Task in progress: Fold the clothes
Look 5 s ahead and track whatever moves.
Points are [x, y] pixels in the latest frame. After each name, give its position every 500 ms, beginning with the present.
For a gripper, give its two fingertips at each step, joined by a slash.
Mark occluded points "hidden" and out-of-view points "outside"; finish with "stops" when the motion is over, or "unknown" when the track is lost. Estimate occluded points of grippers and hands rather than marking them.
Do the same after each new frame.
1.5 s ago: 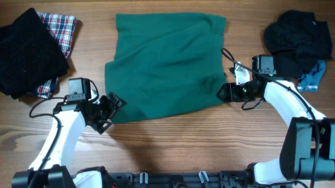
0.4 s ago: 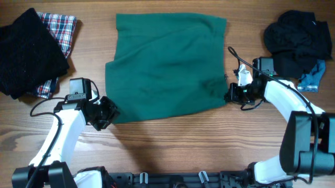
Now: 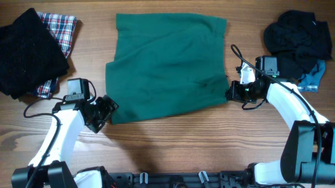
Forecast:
green shorts: [166, 66] [166, 66] [166, 66] [170, 70] [173, 69] [175, 70] [175, 70] [175, 70] [175, 69] [175, 69] [173, 67]
robot's left gripper: [105, 123]/[117, 107] [112, 120]/[120, 110] [118, 116]/[119, 115] [114, 112]/[114, 112] [108, 106]/[108, 106] [113, 90]/[113, 90] [115, 116]/[123, 110] [117, 110]/[125, 104] [129, 109]/[140, 102] [133, 111]/[135, 110] [125, 90]/[125, 90]
robot's right gripper: [226, 95]/[226, 95] [226, 93]/[227, 93] [226, 94]/[227, 94] [235, 103]/[235, 103] [241, 105]/[241, 105] [241, 84]/[241, 84] [240, 84]/[241, 84] [240, 84]/[241, 84] [240, 84]/[241, 84] [240, 84]/[241, 84] [239, 88]/[239, 88]

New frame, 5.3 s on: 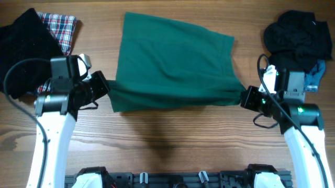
green shorts: [173, 67] [175, 72] [177, 75] [178, 77] [178, 77] [178, 77] [178, 77] [178, 76] [178, 75] [176, 72] [179, 75]
robot's left gripper: [107, 83]/[107, 83] [101, 93]/[101, 93] [112, 63]/[112, 63] [119, 86]/[120, 86] [122, 93]/[138, 88] [130, 99]/[144, 95] [140, 99]/[141, 99] [137, 101]/[141, 100] [138, 100]/[138, 100] [124, 68]/[124, 68] [97, 67]/[97, 67]
robot's right gripper: [242, 95]/[242, 95] [244, 109]/[245, 109] [241, 81]/[241, 81] [240, 79]/[240, 79] [240, 79]/[240, 79] [240, 79]/[240, 79] [240, 79]/[240, 79] [240, 79]/[240, 79] [240, 79]/[240, 79] [242, 77]/[243, 77] [249, 96]/[249, 96]

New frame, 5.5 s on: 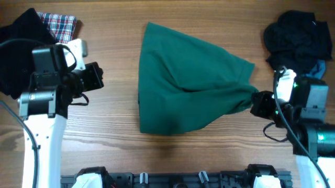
green shorts: [187, 83] [187, 83] [187, 83] [188, 82] [189, 81] [188, 77] [177, 71] [156, 74] stops
robot's left gripper: [102, 71]/[102, 71] [122, 94]/[136, 88] [137, 100]/[149, 95] [138, 114]/[150, 112] [150, 118]/[160, 117] [143, 100]/[143, 100] [113, 80]/[113, 80] [103, 68]/[103, 68] [102, 69]/[102, 69] stops
robot's right gripper: [253, 95]/[253, 95] [249, 90]/[249, 90] [249, 88]/[249, 88] [249, 87]/[249, 87] [249, 86]/[249, 86] [248, 84]/[249, 84] [242, 87]/[242, 87] [242, 78]/[243, 78] [204, 102]/[212, 104] [194, 104]/[203, 106] [187, 104]/[193, 106]

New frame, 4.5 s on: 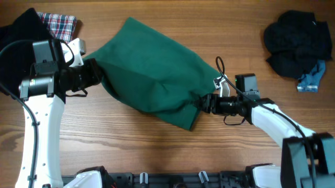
green shorts: [156, 74] [155, 75] [153, 74] [159, 59] [149, 26] [81, 48] [100, 52] [106, 44] [106, 42] [104, 46] [102, 49]
robot's left gripper: [103, 70]/[103, 70] [103, 71]/[103, 71] [103, 71]/[103, 70] [96, 49]/[96, 49] outside outside outside outside outside outside outside
robot's right gripper: [194, 104]/[203, 106] [187, 104]/[193, 106] [186, 108]/[186, 108] [212, 47]/[212, 47] outside outside [217, 24]/[222, 23] [164, 43]/[171, 41] [148, 46]/[156, 49] [140, 35]/[149, 37] [138, 48]/[145, 50]

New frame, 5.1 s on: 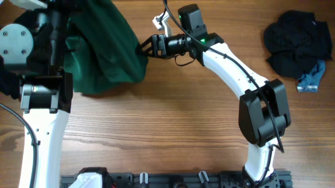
green shorts: [102, 50] [98, 53] [100, 53] [99, 52] [101, 52] [119, 47] [136, 43] [136, 45] [144, 37] [149, 23] [152, 25]
robot's left gripper: outside outside outside outside outside outside [73, 0]/[74, 0] [87, 5]/[87, 5] outside outside outside
robot's right gripper: [136, 52]/[144, 54] [134, 72]/[134, 72] [141, 69]/[149, 72] [159, 62]/[164, 70] [131, 68]/[134, 75] [146, 58]/[146, 58] [192, 25]/[192, 25] [193, 33]/[193, 33] outside outside outside

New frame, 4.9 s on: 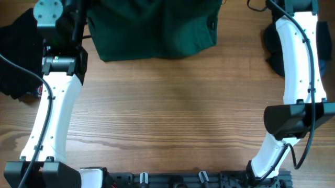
green shorts: [152, 24] [154, 29] [159, 54] [161, 75] [166, 72] [163, 63] [165, 61] [165, 64] [166, 69] [168, 75] [169, 78]
robot's left gripper: outside [86, 9]/[86, 9] [73, 35]/[73, 35] [63, 50]/[63, 50] [84, 36]/[84, 36] [101, 20]/[101, 20] [111, 15]/[111, 15] [115, 25]/[115, 25] [118, 39]/[118, 39] [111, 45]/[111, 45] [100, 67]/[108, 64]
robot's right gripper: outside [231, 4]/[231, 4] [254, 27]/[254, 27] [261, 45]/[261, 45] [252, 36]/[252, 36] [233, 22]/[233, 22] [225, 16]/[225, 16] [217, 20]/[217, 20] [216, 32]/[216, 32] [221, 37]/[222, 37] [226, 56]/[227, 56]

